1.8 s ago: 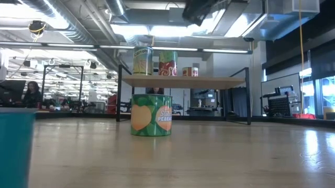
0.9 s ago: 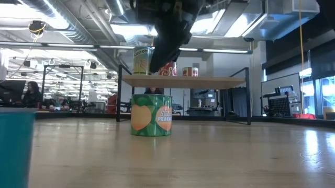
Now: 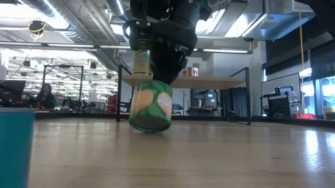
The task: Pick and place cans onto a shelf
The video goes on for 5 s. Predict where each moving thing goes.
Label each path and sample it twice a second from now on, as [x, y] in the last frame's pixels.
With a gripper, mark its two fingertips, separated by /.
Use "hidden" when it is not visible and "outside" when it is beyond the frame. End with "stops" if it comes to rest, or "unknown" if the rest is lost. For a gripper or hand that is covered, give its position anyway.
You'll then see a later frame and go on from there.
green sliced peaches can: [151, 107] [151, 115] [151, 115] [150, 115] [162, 97] [176, 80] [191, 64] [202, 54] [212, 49] [215, 46] [195, 61]
robot's right gripper: [151, 100]/[151, 101] [151, 100]/[151, 101] [151, 104]/[150, 105] [148, 105]/[148, 106] [159, 86]/[159, 86] [185, 39]/[185, 39] [200, 44]/[200, 44] [200, 51]/[200, 51] [223, 43]/[224, 43] [215, 40]/[215, 40] [196, 54]/[196, 54]

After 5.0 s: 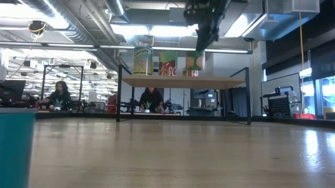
green sliced peaches can: [195, 61] [194, 68] [195, 68] [194, 69] stops
robot's left gripper: outside outside outside outside outside outside outside outside outside outside [75, 43]/[52, 35]
robot's right gripper: [196, 54]/[196, 54] [195, 61]/[195, 61] [194, 61]/[195, 61] [197, 48]/[197, 49] [205, 51]/[205, 51] [203, 68]/[203, 68] [207, 60]/[207, 60] [221, 1]/[221, 1] outside outside outside

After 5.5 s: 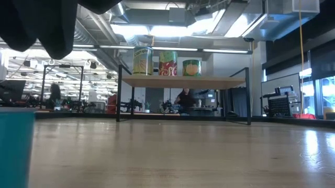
teal tuna can: [4, 151] [10, 151] [16, 151] [22, 138] [21, 138] [22, 146] [25, 151] [31, 151] [127, 100] [205, 65] [210, 91]
robot's left gripper: [74, 39]/[50, 31] [63, 74]/[35, 70] [58, 85]/[33, 84] [73, 93]/[52, 93] [74, 93]/[52, 93] [73, 85]/[52, 84] [75, 110]/[56, 113] [88, 114]/[83, 115] [130, 101]/[129, 101] [202, 64]/[202, 64] [201, 87]/[201, 87]

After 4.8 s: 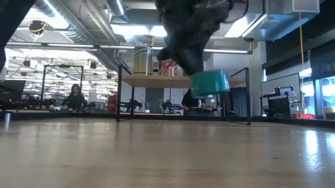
teal tuna can: [210, 84] [209, 98] [207, 106] [205, 111] [197, 122] [192, 123] stops
robot's left gripper: [201, 80]/[201, 80] [202, 97]/[202, 97] [200, 98]/[200, 98] [199, 98]/[201, 98] [199, 98]/[201, 98] [199, 98]/[201, 98] [199, 98]/[201, 97] [202, 60]/[205, 59] [197, 3]/[198, 0] outside outside

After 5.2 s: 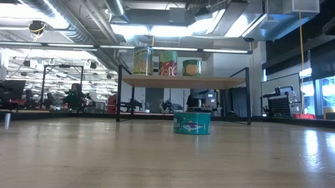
short yellow can: hidden hidden hidden hidden hidden hidden [272, 4] [239, 21] [214, 42] [213, 66] [214, 76]
robot's right gripper: outside outside outside outside outside outside outside [233, 15]/[233, 15] [219, 41]/[219, 41] [216, 63]/[216, 63] [215, 75]/[215, 75]

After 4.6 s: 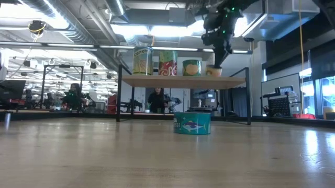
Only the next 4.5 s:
short yellow can: [214, 71] [214, 78] [216, 78] [216, 78] [216, 78] [216, 78] [216, 78] [216, 78] [216, 78] hidden
robot's right gripper: [215, 68]/[215, 68] [215, 76]/[216, 76] [217, 68]/[218, 69] [216, 37]/[214, 39] [216, 42]/[212, 44] [221, 54]/[216, 55] [216, 53]/[213, 53] [223, 74]/[212, 74] [216, 97]/[206, 95] [209, 117]/[200, 114]

